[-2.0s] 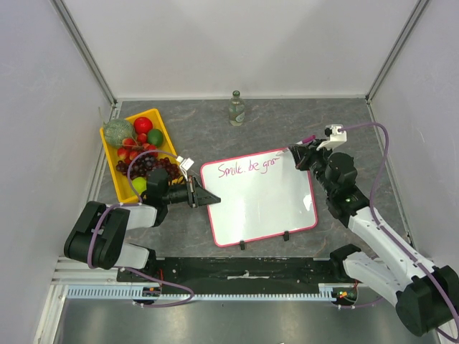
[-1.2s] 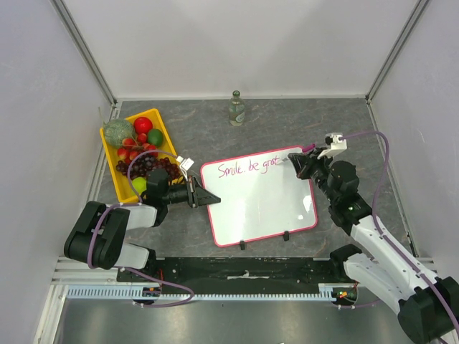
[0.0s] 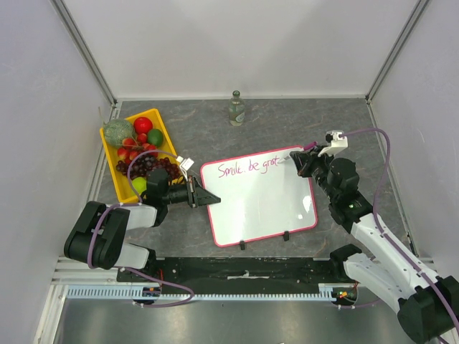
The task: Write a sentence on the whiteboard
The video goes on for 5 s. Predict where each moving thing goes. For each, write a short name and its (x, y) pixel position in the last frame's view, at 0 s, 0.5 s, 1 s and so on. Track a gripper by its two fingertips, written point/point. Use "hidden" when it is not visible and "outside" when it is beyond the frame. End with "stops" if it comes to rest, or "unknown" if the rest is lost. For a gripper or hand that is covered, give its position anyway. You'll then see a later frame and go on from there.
white marker with magenta cap: (298, 153) (299, 152) (300, 150) (299, 151) (298, 154) (301, 154) (305, 150) (306, 150) (306, 149) (306, 146) (306, 143)
robot's right gripper: (295, 152)/(295, 152) (298, 151)/(298, 151) (299, 148)/(299, 148) (295, 149)/(295, 149) (295, 155)/(295, 155) (298, 155)/(298, 155) (303, 148)/(303, 148) (303, 150)/(303, 150) (304, 146)/(304, 146) stops

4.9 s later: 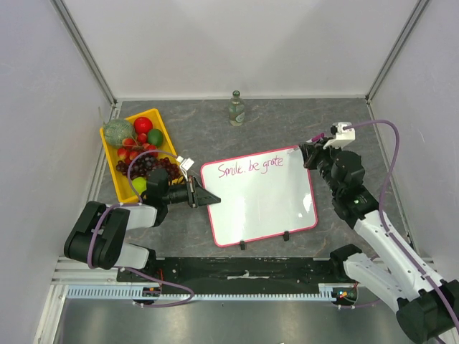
white marker with magenta cap: (306, 143) (305, 142) (303, 143) (302, 148) (302, 154) (300, 158) (300, 151) (301, 149) (303, 148) stops
robot's right gripper: (304, 143)/(304, 143) (303, 141)/(303, 141) (301, 143)/(301, 143) (300, 148)/(300, 148) (300, 155)/(300, 155) (295, 161)/(295, 161) (296, 149)/(296, 149) (299, 149)/(299, 149) (301, 148)/(301, 148) stops

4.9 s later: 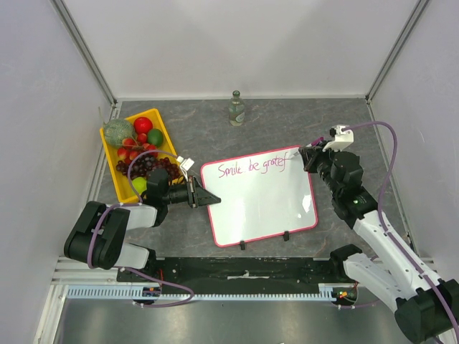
white marker with magenta cap: (306, 148) (306, 149) (306, 153) (307, 152) (308, 150) (308, 149) (309, 150) (310, 151) (311, 149) (312, 144) (313, 140)
robot's right gripper: (304, 148)/(304, 148) (304, 149)/(304, 149) (303, 154)/(303, 154) (305, 153)/(305, 153) (306, 149)/(306, 149) (306, 148)/(306, 148) (306, 151)/(306, 151) (307, 152)/(307, 152) (311, 145)/(311, 145) (310, 143)/(310, 143) (310, 139)/(310, 139)

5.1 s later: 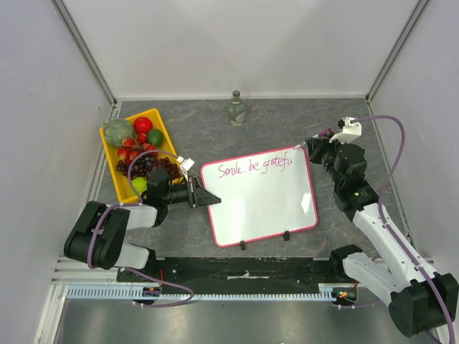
white marker with magenta cap: (313, 139) (312, 145) (311, 150) (312, 152) (312, 154) (314, 153) (317, 149) (313, 153) (309, 159) (302, 180) (295, 204)
robot's left gripper: (219, 200)/(220, 200) (219, 200)/(220, 200) (219, 200)/(220, 200) (219, 200)/(220, 200) (219, 200)/(220, 200) (219, 200)/(220, 200) (219, 200)/(220, 200) (219, 200)/(220, 200) (216, 201)/(219, 203) (209, 196)/(218, 202) (205, 195)/(216, 201)
robot's right gripper: (310, 138)/(310, 138) (308, 144)/(308, 144) (308, 149)/(308, 149) (308, 152)/(308, 152) (309, 154)/(309, 154) (311, 152)/(311, 152) (315, 147)/(315, 147) (312, 149)/(312, 149) (305, 159)/(305, 159) (298, 180)/(298, 180) (291, 205)/(291, 205)

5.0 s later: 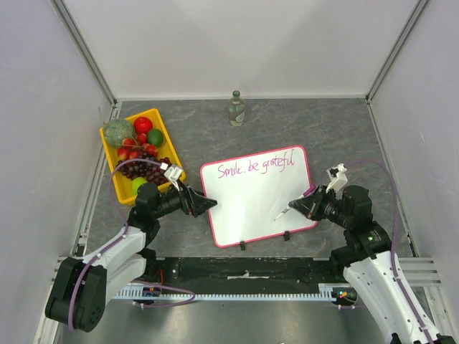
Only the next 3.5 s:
white marker with magenta cap: (295, 203) (295, 222) (297, 236) (298, 248) (298, 255) stops
robot's left gripper: (206, 195)/(216, 201) (205, 195)/(216, 201) (205, 195)/(216, 201) (205, 195)/(216, 201) (203, 194)/(214, 199) (188, 187)/(203, 189) (173, 188)/(191, 186) (166, 177)/(184, 173)
robot's right gripper: (291, 204)/(291, 204) (291, 224)/(291, 224) (291, 234)/(297, 236) (289, 224)/(306, 229) (288, 213)/(306, 216) (295, 189)/(317, 190) (308, 176)/(333, 179) (312, 159)/(338, 161)

